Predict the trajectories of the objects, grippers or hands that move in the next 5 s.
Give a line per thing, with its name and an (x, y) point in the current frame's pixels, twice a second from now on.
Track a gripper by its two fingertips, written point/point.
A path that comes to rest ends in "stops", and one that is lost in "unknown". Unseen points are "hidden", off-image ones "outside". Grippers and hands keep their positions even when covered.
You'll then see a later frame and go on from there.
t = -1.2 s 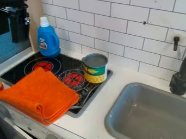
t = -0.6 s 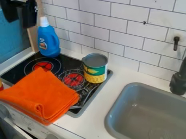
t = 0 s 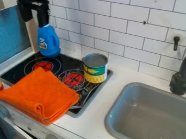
blue detergent bottle: (49, 39) (49, 39) (49, 39) (48, 39) (49, 36) (52, 29) (60, 45) (69, 68) (74, 92) (77, 111) (77, 112)
black robot gripper: (28, 21)/(43, 26) (34, 18)/(49, 22) (35, 20)/(50, 24) (36, 20)/(49, 24) (39, 16)/(47, 18) (41, 5)/(49, 7) (49, 18)/(58, 21) (59, 38)/(68, 43) (65, 64)/(75, 69) (69, 85)/(79, 91) (65, 78)/(81, 88)

